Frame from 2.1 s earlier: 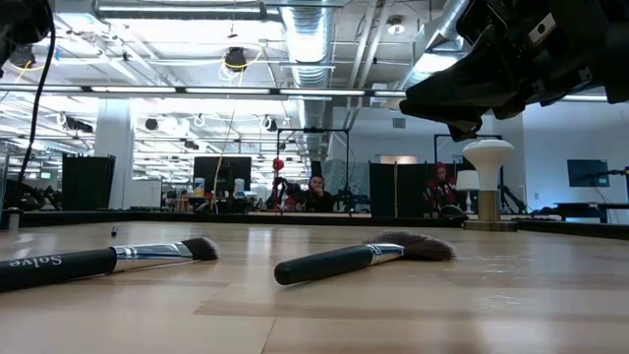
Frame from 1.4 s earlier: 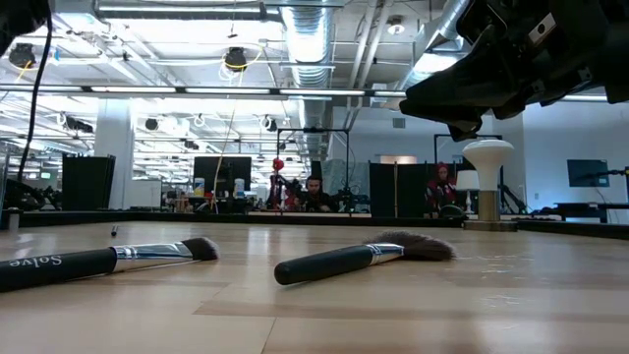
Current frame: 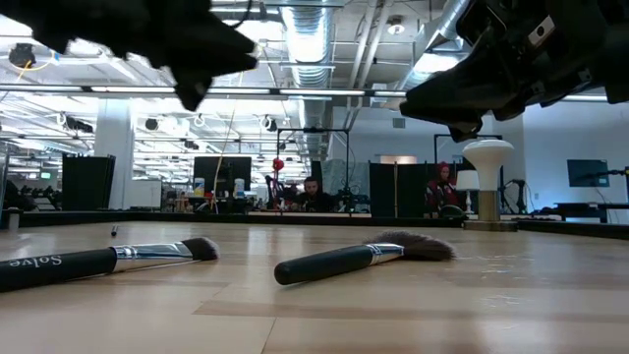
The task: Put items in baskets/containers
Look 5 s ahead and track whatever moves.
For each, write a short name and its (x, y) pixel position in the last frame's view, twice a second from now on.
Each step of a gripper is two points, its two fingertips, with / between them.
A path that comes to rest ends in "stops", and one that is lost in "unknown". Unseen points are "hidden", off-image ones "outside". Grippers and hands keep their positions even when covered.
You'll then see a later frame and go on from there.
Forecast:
robot's left gripper: (256, 63)/(254, 51) (311, 59)/(311, 49) (314, 35)/(309, 23) (294, 72)/(289, 62) (294, 72)/(289, 63) (294, 72)/(289, 61) (295, 72)/(290, 62) (297, 73)/(293, 64) (302, 75)/(299, 67) (307, 59)/(303, 51) (307, 60)/(302, 52)
robot's right gripper: (406, 100)/(400, 109) (407, 106)/(402, 115) (407, 111)/(402, 120) (406, 114)/(401, 123) (403, 118)/(399, 125) (400, 119)/(396, 126) (397, 117)/(394, 126) (392, 110)/(391, 118) (407, 79)/(406, 86) (426, 76)/(427, 84) (442, 26)/(438, 37)

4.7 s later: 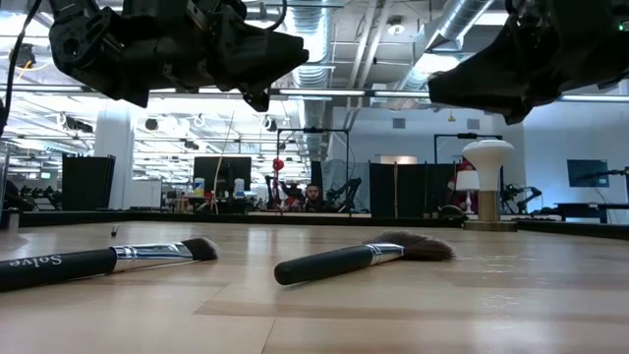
robot's left gripper: (307, 54)/(302, 45) (302, 66)/(297, 58) (272, 60)/(266, 51) (275, 56)/(269, 47) (275, 55)/(269, 46) (275, 54)/(269, 45) (275, 55)/(269, 47) (275, 56)/(269, 47) (275, 56)/(269, 47) (275, 56)/(269, 48) (273, 44)/(267, 35)
robot's right gripper: (428, 88)/(429, 96) (436, 33)/(434, 44) (573, 72)/(569, 94) outside outside outside outside outside outside outside outside

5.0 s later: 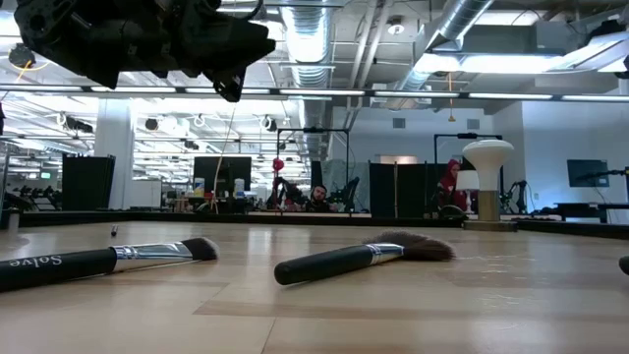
thick black makeup brush: (627, 265) (595, 146) (460, 101) (379, 64) (366, 59) (362, 66) (360, 77) (358, 88) hidden hidden hidden
robot's left gripper: (273, 44)/(267, 35) (274, 25)/(268, 11) (333, 40)/(329, 24) (361, 65)/(359, 46) (351, 95)/(350, 46) (349, 97)/(350, 42) (351, 100)/(351, 90) (362, 100)/(362, 93) outside outside outside
robot's right gripper: outside outside (485, 121)/(480, 116) (410, 87)/(407, 79) (393, 82)/(390, 74) (359, 87)/(356, 79) (362, 81)/(359, 73) (386, 3)/outside outside (490, 1)/(498, 20) (395, 143)/(398, 133)

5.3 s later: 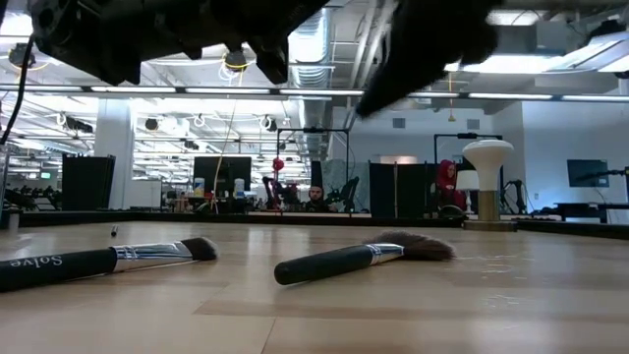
thick black makeup brush: hidden hidden hidden hidden hidden (313, 51) (313, 77) (313, 77) (314, 77) (234, 42) (152, 6)
robot's left gripper: outside outside (335, 3)/outside (345, 2)/outside (346, 14)/(345, 5) (347, 41)/(346, 29) (347, 38)/(344, 20) (346, 47)/(344, 32) (347, 49)/(346, 44) (324, 23)/(322, 17) outside
robot's right gripper: (359, 118)/(358, 114) outside/(394, 5) outside/(376, 2) outside outside outside (303, 5)/(303, 5) (304, 3)/(303, 4) outside/(303, 6) outside outside

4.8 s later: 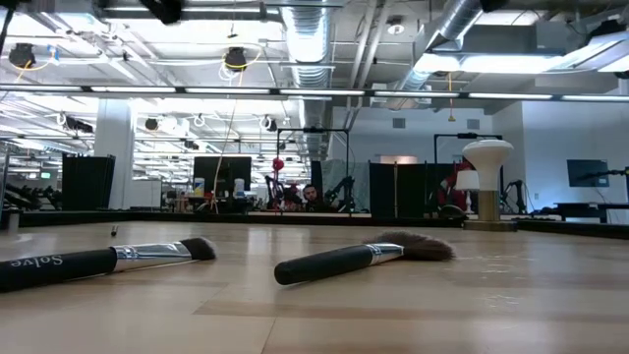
thick black makeup brush: (152, 6) hidden (39, 34) (31, 53) (24, 63) (14, 87) (14, 105) (15, 123) stops
robot's left gripper: outside outside outside (83, 20)/(75, 13) (52, 38)/(42, 31) (34, 105)/(22, 99) (44, 108)/(22, 94) (120, 54)/(111, 33) (182, 139)/(190, 132) (145, 170)/(160, 168) (129, 202)/(153, 204)
robot's right gripper: outside outside outside outside outside outside outside outside (395, 38)/(389, 53) (398, 66)/(391, 76) (460, 120)/(442, 120)

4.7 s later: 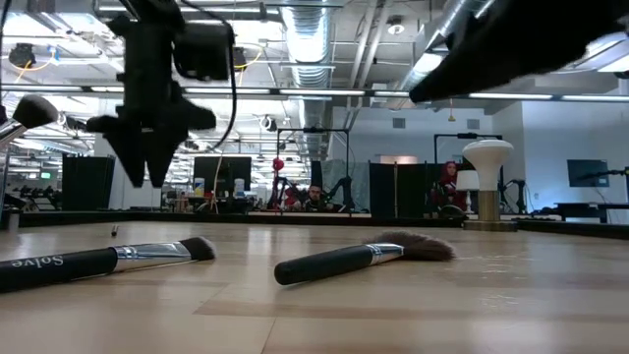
thin black makeup brush: (114, 232) (114, 232) (114, 232) (114, 232) (115, 231) (110, 230) (113, 226) (122, 220) (132, 214) (148, 162) (162, 86)
robot's left gripper: (138, 186)/(155, 187) (132, 197)/(157, 199) (105, 214)/(129, 216) (105, 227)/(129, 228) (105, 231)/(127, 233) (118, 233)/(124, 233) (119, 233)/(126, 233) (115, 235)/(124, 235) (125, 228)/(126, 228) (176, 168)/(177, 167) (176, 69)/(176, 68)
robot's right gripper: (421, 91)/(410, 97) (459, 132)/(441, 129) (435, 153)/(422, 145) (412, 162)/(401, 153) (425, 192)/(413, 183) (445, 197)/(431, 190) (451, 190)/(435, 184) (457, 187)/(440, 181) (451, 186)/(435, 180) (461, 185)/(444, 180) (467, 177)/(448, 174)

